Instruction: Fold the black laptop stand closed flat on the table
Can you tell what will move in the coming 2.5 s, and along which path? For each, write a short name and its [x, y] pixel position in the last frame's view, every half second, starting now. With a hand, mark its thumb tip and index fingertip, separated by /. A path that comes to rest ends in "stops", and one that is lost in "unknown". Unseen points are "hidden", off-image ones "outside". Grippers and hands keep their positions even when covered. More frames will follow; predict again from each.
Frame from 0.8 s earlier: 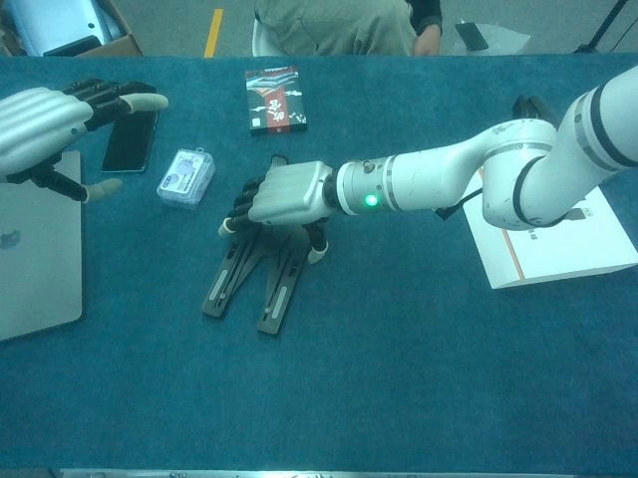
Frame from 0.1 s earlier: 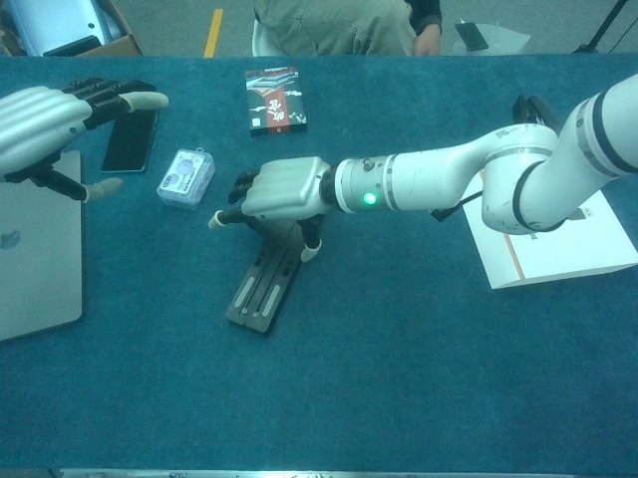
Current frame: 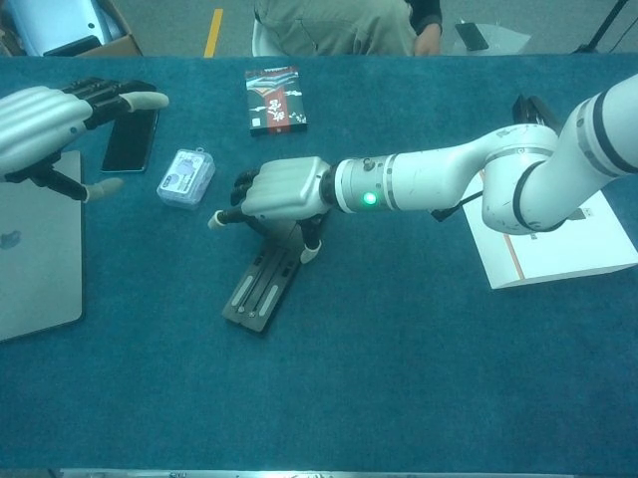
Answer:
left robot hand: [121, 183]/[166, 101] [117, 174]/[163, 91] [81, 144]/[118, 56] [22, 133]/[41, 38] outside outside
right robot hand: [304, 261]/[210, 225] [310, 233]/[220, 188] [420, 159]/[357, 72] [549, 136]/[529, 22] outside outside

